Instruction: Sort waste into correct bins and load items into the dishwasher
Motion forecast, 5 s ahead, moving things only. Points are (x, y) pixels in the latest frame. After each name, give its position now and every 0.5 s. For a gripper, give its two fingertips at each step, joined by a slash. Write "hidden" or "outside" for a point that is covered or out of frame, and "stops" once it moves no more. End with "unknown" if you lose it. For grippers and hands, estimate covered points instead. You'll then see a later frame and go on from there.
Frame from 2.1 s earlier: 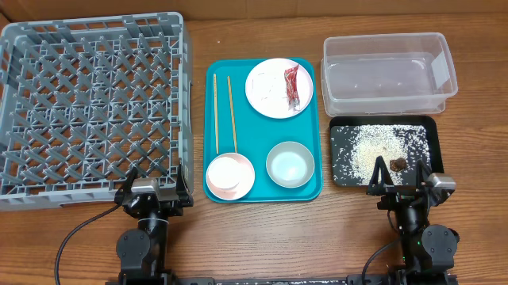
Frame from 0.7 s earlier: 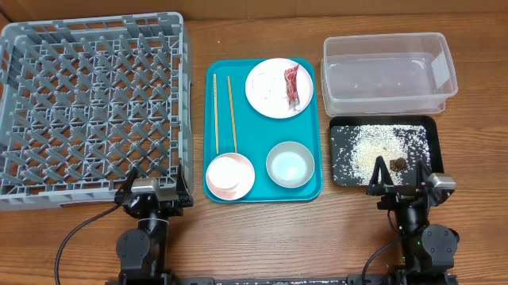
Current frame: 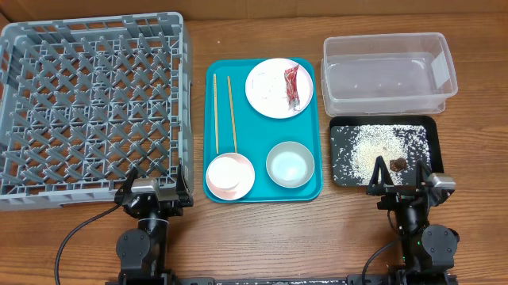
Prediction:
red wrapper: (292, 87) (292, 87) (292, 87) (292, 87) (292, 87) (292, 87) (292, 87) (320, 38) (367, 54) hidden (363, 84)
robot's left gripper: (138, 169)/(180, 166) (137, 168)/(179, 165) (150, 154)/(194, 164) (149, 124)/(195, 133) (171, 112)/(209, 112) (135, 115)/(187, 127) (131, 146)/(183, 153) stops
robot's right gripper: (380, 157)/(417, 160) (380, 157)/(418, 160) (379, 154)/(417, 149) (376, 100)/(416, 100) (315, 77)/(345, 79) (285, 94)/(303, 93) (297, 107)/(297, 107) (323, 68)/(323, 68) (338, 79)/(357, 84) (258, 72)/(284, 67) (257, 88)/(286, 83)

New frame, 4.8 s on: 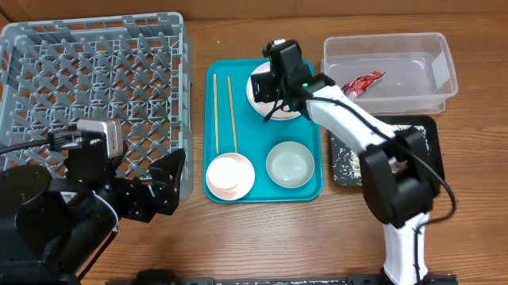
white paper napkin: (275, 87) (275, 86) (296, 70) (344, 70) hidden (365, 81) (365, 81) (365, 81) (365, 81) (365, 81) hidden
white cup: (226, 173) (226, 173) (226, 173) (226, 173) (226, 173) (226, 173) (226, 173) (226, 173) (228, 176) (257, 129) (246, 122)
robot's left gripper: (129, 146)/(182, 153) (129, 146)/(182, 153) (129, 146)/(182, 153) (129, 146)/(182, 153) (129, 146)/(182, 153) (129, 146)/(182, 153) (129, 146)/(182, 153) (130, 147)/(183, 153) (160, 145)/(201, 139) (190, 114)/(215, 108) (227, 112)/(225, 113)
robot's right gripper: (256, 84)/(284, 79) (272, 91)/(278, 90) (286, 71)/(286, 71) (356, 66)/(364, 69) (330, 82)/(344, 84) (271, 153)/(287, 151) (262, 154)/(276, 152) (233, 175)/(248, 170) (244, 173)/(245, 173) (277, 123)/(277, 123) (263, 110)/(263, 110)

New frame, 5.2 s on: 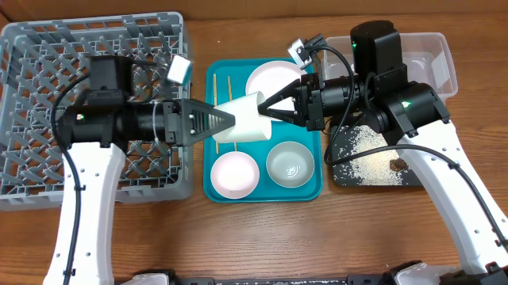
white cup: (242, 119) (243, 116) (243, 114) (192, 115) (134, 145) (121, 157) (110, 167) stops
robot's left gripper: (237, 118)/(234, 120) (244, 123)/(241, 125) (244, 121)/(242, 124) (182, 124)/(196, 115) (89, 182)/(112, 156) (72, 184)/(92, 159) (82, 161)/(95, 148) (87, 151)/(87, 151) (103, 164)/(103, 164) (90, 149)/(90, 149) (101, 156)/(102, 156)
robot's right gripper: (260, 111)/(260, 111) (260, 107)/(260, 107) (258, 112)/(263, 103) (279, 113)/(309, 107) (285, 117)/(318, 112) stops

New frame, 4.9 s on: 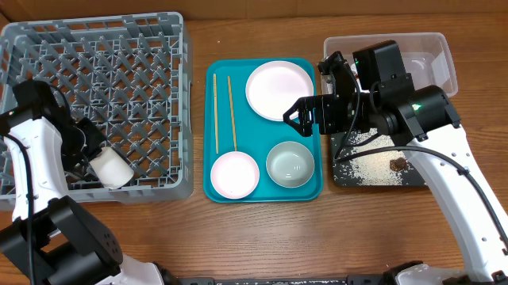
white cup: (111, 168) (113, 173) (105, 176) (98, 179) (95, 180) (95, 180) (95, 180) (95, 179) (94, 177) (95, 180) (95, 182)
robot's left gripper: (100, 154)/(100, 154) (111, 166)/(111, 166) (110, 173)/(110, 173) (77, 181)/(99, 163) (77, 182)/(104, 157) (82, 179)/(109, 159) (91, 180)/(109, 168) (91, 181)/(107, 169) (88, 171)/(104, 158) (84, 178)/(110, 157) (114, 158)/(122, 152)

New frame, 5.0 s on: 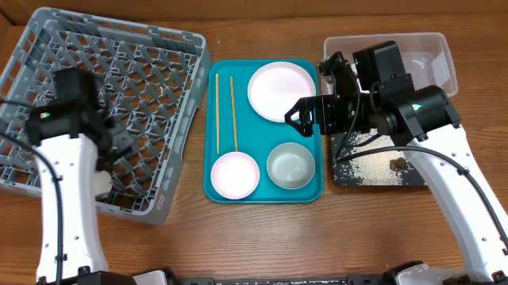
white cup: (95, 182) hidden hidden hidden hidden (115, 177) (115, 177) (115, 177) (115, 177) (111, 178) hidden
robot's left gripper: (114, 158)/(122, 152) (152, 162)/(152, 162) (167, 160)/(167, 160) (181, 152)/(181, 152) (166, 140)/(185, 134) (193, 147)/(193, 147) (191, 153)/(191, 153) (191, 148)/(191, 148) (199, 143)/(199, 143) (192, 153)/(192, 153) (176, 108)/(216, 101)

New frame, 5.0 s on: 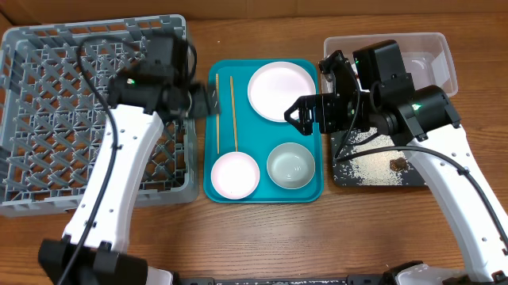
wooden chopstick: (233, 114) (233, 114) (233, 114) (233, 114) (232, 114) hidden (173, 103) (173, 112) (173, 120) stops
robot's left gripper: (176, 108)/(216, 101) (211, 97)/(237, 96) (225, 114)/(240, 112) (232, 118)/(234, 118) (231, 105)/(231, 105) (186, 91)/(187, 91) (177, 106)/(177, 106) (175, 113)/(176, 113) (173, 84)/(189, 83) (213, 99)/(221, 100) (217, 119)/(221, 119)
robot's right gripper: (287, 117)/(321, 112) (317, 102)/(358, 111) (321, 106)/(362, 116) (321, 106)/(362, 116) (322, 108)/(363, 119) (323, 110)/(364, 121) (323, 113)/(365, 123) (323, 112)/(364, 123) (323, 112)/(364, 122) (322, 110)/(363, 120) (322, 108)/(363, 118)

